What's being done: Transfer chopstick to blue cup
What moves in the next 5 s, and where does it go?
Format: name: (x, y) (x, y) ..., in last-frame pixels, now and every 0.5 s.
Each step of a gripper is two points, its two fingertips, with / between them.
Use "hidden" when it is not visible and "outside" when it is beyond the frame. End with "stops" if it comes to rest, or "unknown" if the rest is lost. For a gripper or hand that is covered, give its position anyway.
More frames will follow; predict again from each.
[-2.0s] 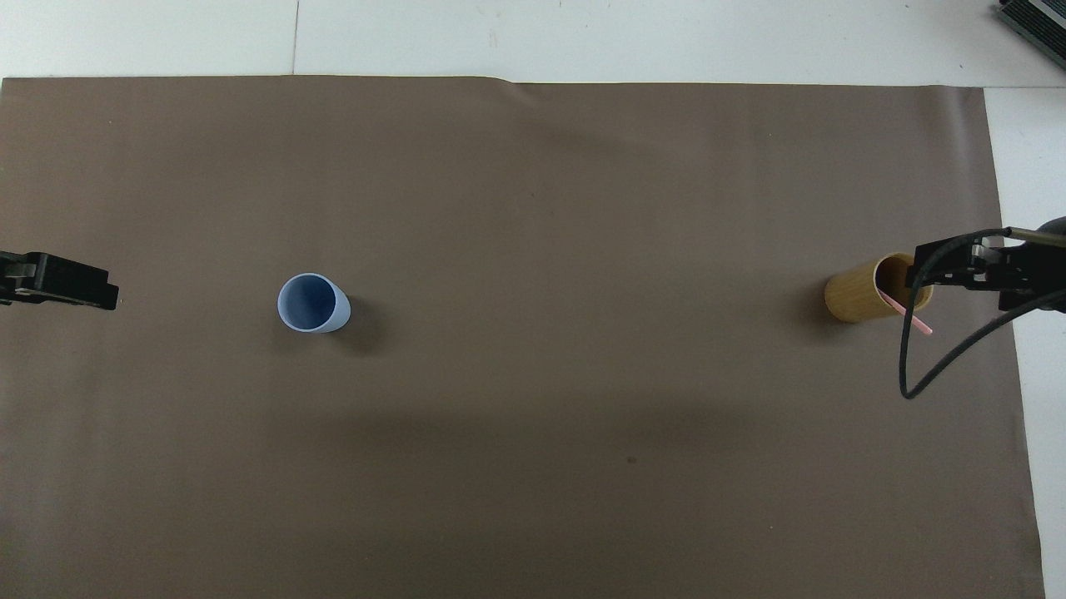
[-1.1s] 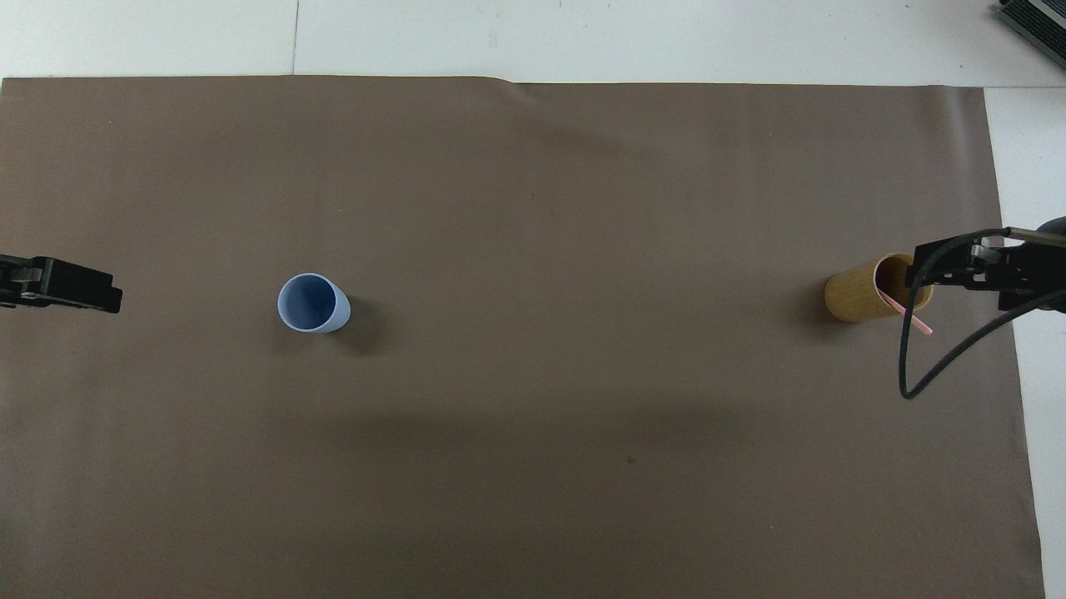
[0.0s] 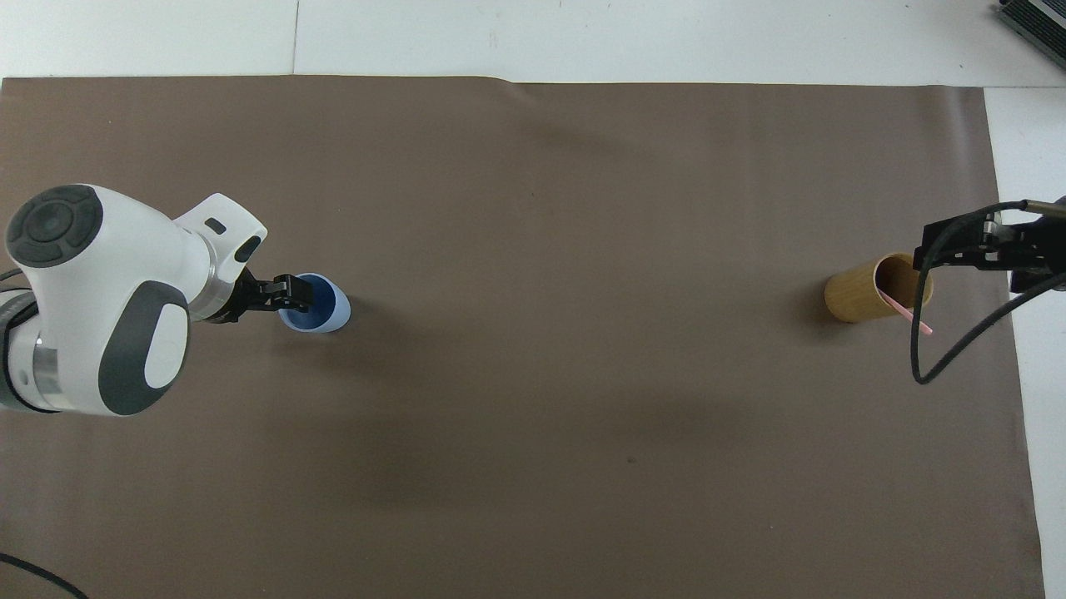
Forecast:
blue cup: (313, 303) (314, 303) (322, 299) (428, 289) (550, 313) (572, 314) stops
pink chopstick: (893, 304) (893, 304) (893, 304) (893, 304) (893, 304) (893, 304) (893, 304) (891, 303) (894, 303) (907, 291) (944, 278)
robot's left gripper: (299, 301)/(233, 311) (308, 309)/(274, 313) (292, 299)/(288, 299) (406, 292)/(403, 293) (522, 313)/(519, 313) (548, 316)/(545, 316) (563, 308)/(523, 309) (469, 249)/(395, 257) (254, 254)/(171, 249) (157, 262)/(67, 252) (145, 276)/(52, 266)
robot's right gripper: (1013, 280)/(921, 260) (1013, 280)/(921, 260) (1015, 280)/(923, 260) (1016, 280)/(924, 260) (1019, 281)/(927, 260) (1018, 272)/(929, 250) (967, 277)/(891, 261) (950, 320)/(882, 315) (914, 318)/(890, 319) (932, 303)/(926, 304) (971, 295)/(964, 295)

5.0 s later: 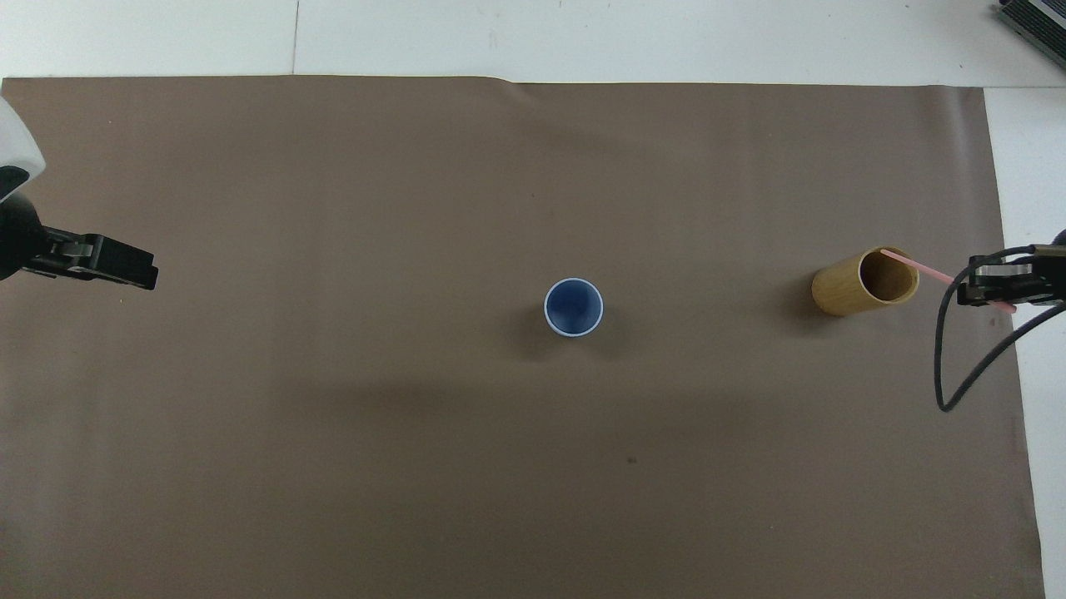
pink chopstick: (944, 278) (803, 267) (663, 275) (591, 311) (580, 314) (564, 333) stops
robot's right gripper: (970, 296)/(963, 295) (823, 287)/(816, 283) (661, 282)/(656, 275) (590, 315)/(586, 309) (585, 319)/(581, 313) (606, 323)/(575, 281) (682, 272)/(625, 226) (837, 238)/(760, 218) (987, 268)/(896, 251) (1004, 258)/(910, 244) (996, 262)/(903, 249)

